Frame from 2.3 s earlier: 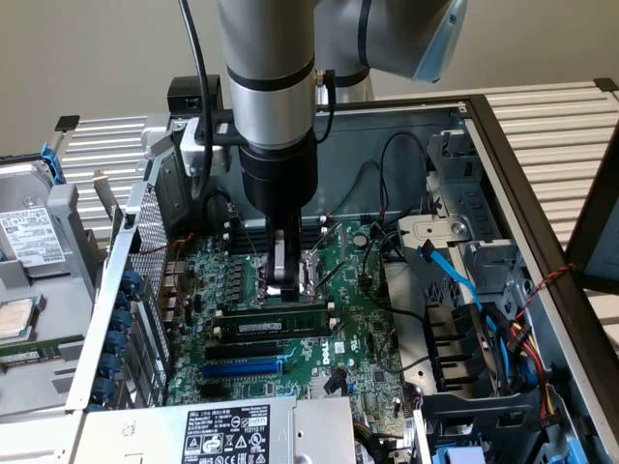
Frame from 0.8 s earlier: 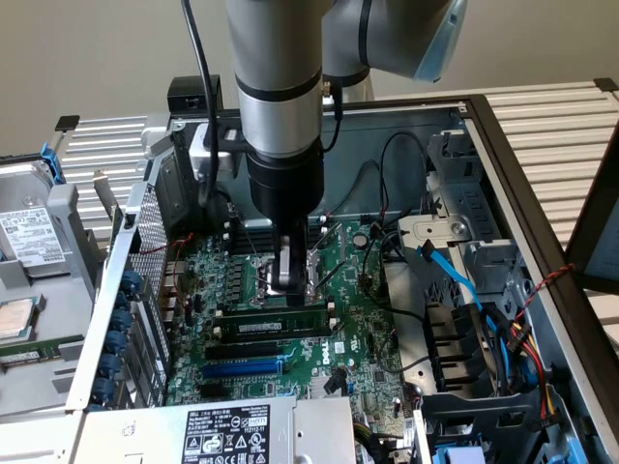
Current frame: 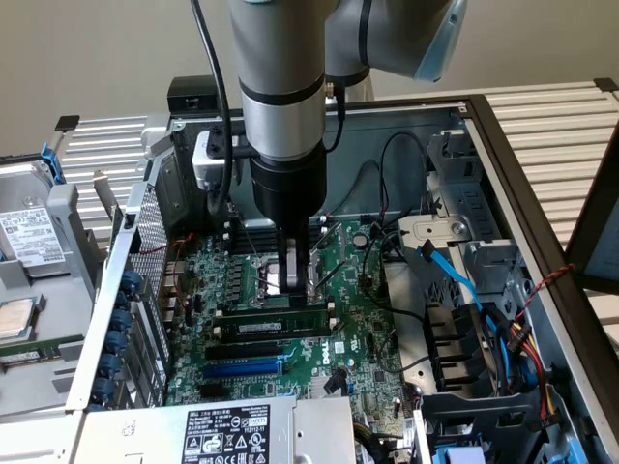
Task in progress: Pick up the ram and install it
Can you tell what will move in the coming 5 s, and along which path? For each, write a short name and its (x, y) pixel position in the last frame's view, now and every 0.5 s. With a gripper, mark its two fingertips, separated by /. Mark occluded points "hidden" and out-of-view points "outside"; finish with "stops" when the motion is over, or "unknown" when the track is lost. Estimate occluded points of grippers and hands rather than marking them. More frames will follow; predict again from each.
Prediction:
black two-finger gripper: (298, 306)/(298, 302) (299, 309)/(299, 304) (300, 311)/(300, 306) (301, 313)/(301, 308) (300, 314)/(300, 309) (294, 314)/(294, 309) (288, 314)/(288, 309) (283, 313)/(283, 308) (271, 313)/(271, 308) (260, 313)/(260, 308) (254, 313)/(254, 308)

